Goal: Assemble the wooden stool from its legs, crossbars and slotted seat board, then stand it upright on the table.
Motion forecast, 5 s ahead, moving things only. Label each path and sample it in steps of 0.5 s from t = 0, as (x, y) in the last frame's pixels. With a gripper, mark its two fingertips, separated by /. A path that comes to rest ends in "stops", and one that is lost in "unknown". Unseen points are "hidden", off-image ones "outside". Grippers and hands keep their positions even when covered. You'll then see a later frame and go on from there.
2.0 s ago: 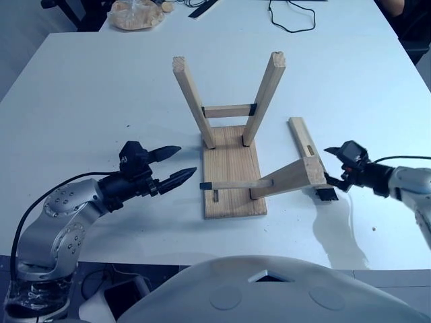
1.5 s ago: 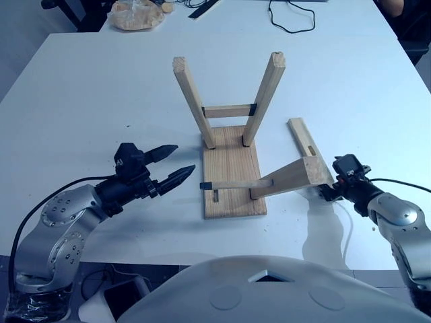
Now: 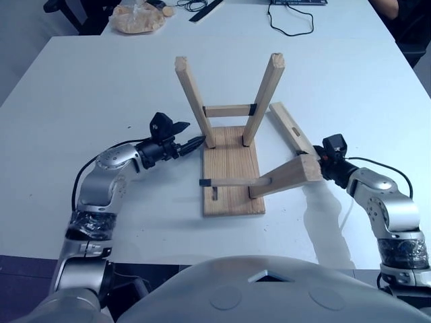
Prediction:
wooden leg with black-taped tenon: (298, 137) (290, 93) (283, 49) (274, 16) (258, 29) (242, 43) (207, 73) (144, 129) (158, 166) (159, 177) (162, 173)
left gripper: (190, 124)/(206, 137) (221, 80)/(237, 88) (251, 35)/(269, 40) (275, 3)/(291, 6) (267, 18)/(279, 29) (259, 33)/(267, 52) (227, 64)/(232, 87) (158, 118)/(163, 141) (173, 152)/(176, 176) (176, 165)/(177, 189) (179, 164)/(179, 187)
right gripper: (315, 146)/(305, 159) (308, 100)/(296, 118) (301, 55)/(287, 78) (294, 22)/(280, 49) (292, 39)/(284, 68) (289, 56)/(288, 86) (304, 67)/(305, 97) (348, 71)/(342, 94) (330, 84)/(325, 107) (321, 90)/(315, 114) (314, 95)/(309, 120)

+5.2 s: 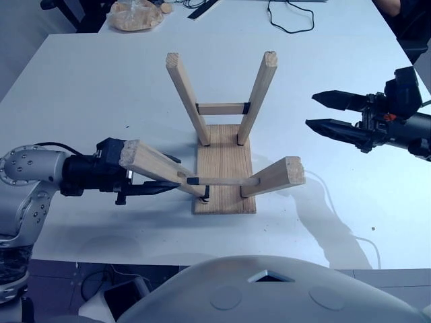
wooden stool: (230, 145) (240, 157) (243, 154) (238, 134) (237, 124) (239, 120) (242, 118) (242, 118) (240, 118) (238, 113) (231, 107)
wooden leg with black-taped tenon: (164, 171) (176, 184) (185, 182) (188, 162) (193, 152) (199, 145) (205, 140) (207, 141) (206, 142) (202, 134) (197, 126)
left gripper: (181, 162)/(181, 184) (193, 174)/(192, 198) (200, 172)/(200, 196) (201, 153)/(204, 175) (204, 144)/(208, 164) (209, 139)/(213, 158) (215, 135)/(219, 153) (216, 135)/(220, 154) (215, 135)/(220, 154) (211, 128)/(215, 146) (205, 121)/(209, 138)
right gripper: (312, 97)/(306, 122) (310, 99)/(303, 124) (308, 104)/(301, 129) (297, 131)/(294, 158) (278, 158)/(278, 187) (265, 147)/(263, 177) (231, 118)/(218, 145) (242, 108)/(221, 122) (242, 79)/(220, 96) (276, 25)/(248, 34) (298, 70)/(272, 81)

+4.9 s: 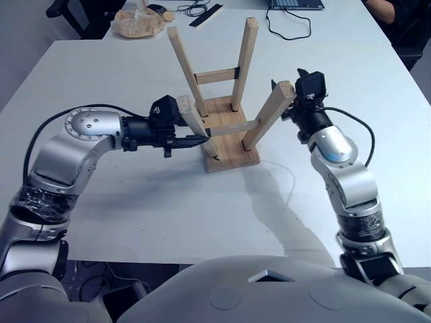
wooden stool: (232, 108) (231, 105) (230, 105) (229, 109) (235, 117) (242, 124) (236, 125) (236, 121) (236, 121) (241, 119) (245, 120)
wooden leg with black-taped tenon: (197, 127) (198, 124) (201, 123) (209, 129) (225, 142) (242, 154) (246, 156) (198, 140) (186, 136) (192, 130) (198, 110)
left gripper: (205, 121)/(209, 139) (206, 119)/(211, 136) (209, 123)/(215, 140) (202, 126)/(211, 142) (175, 115)/(188, 129) (147, 105)/(164, 116) (169, 106)/(183, 123) (175, 132)/(187, 148) (168, 146)/(183, 159) (173, 152)/(186, 165) (171, 151)/(185, 164)
right gripper: (298, 69)/(271, 79) (296, 74)/(271, 83) (295, 76)/(270, 87) (296, 91)/(274, 107) (296, 122)/(280, 140) (295, 153)/(285, 172) (283, 153)/(275, 172) (289, 131)/(277, 147) (295, 138)/(282, 153) (294, 150)/(283, 167) (303, 148)/(292, 167)

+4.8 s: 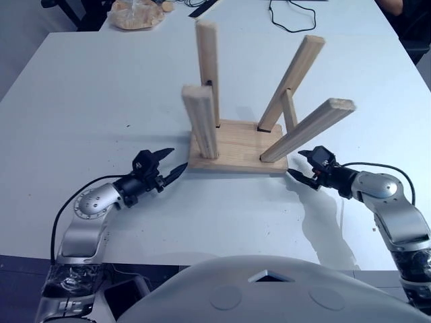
wooden stool: (249, 116) (240, 126) (241, 138) (238, 150) (236, 155) (236, 155) (236, 155) (238, 151) (237, 98) (236, 44) (231, 36)
wooden leg with black-taped tenon: (203, 121) (192, 92) (192, 106) (194, 119) (198, 121) (198, 121) (198, 121) (199, 117) (184, 94) (169, 71) (185, 80)
left gripper: (174, 149)/(188, 162) (166, 153)/(181, 168) (168, 168)/(181, 184) (159, 162)/(170, 181) (158, 174)/(167, 195) (164, 179)/(172, 199) (170, 181)/(183, 193) (179, 182)/(188, 190) (153, 131)/(160, 137) (126, 80)/(132, 85) (136, 62)/(140, 64)
right gripper: (298, 152)/(288, 170) (310, 143)/(300, 164) (317, 145)/(309, 172) (316, 150)/(310, 178) (313, 168)/(312, 193) (293, 185)/(283, 213) (283, 193)/(271, 211) (279, 191)/(273, 201) (287, 156)/(282, 159) (295, 120)/(291, 118) (300, 41)/(301, 28)

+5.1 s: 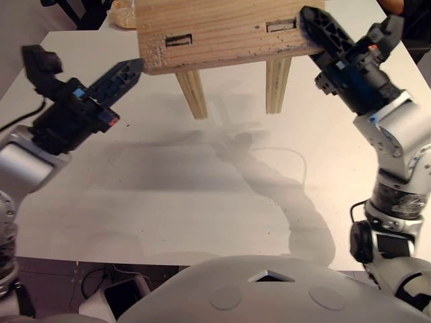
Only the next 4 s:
wooden stool: (230, 37) (237, 66) (237, 78) stops
wooden leg with black-taped tenon: (190, 84) (198, 107) (198, 116) stops
left gripper: (139, 61)/(144, 62) (159, 72)/(163, 74) (154, 58)/(159, 59) (136, 53)/(145, 54) (121, 85)/(140, 89) (138, 115)/(156, 117) (143, 115)/(160, 116) (145, 114)/(161, 114) (146, 114)/(163, 114)
right gripper: (301, 24)/(304, 7) (298, 52)/(299, 37) (294, 66)/(294, 52) (305, 75)/(299, 65) (338, 92)/(317, 91) (324, 114)/(305, 115) (319, 112)/(300, 112) (320, 108)/(302, 108) (321, 104)/(304, 105)

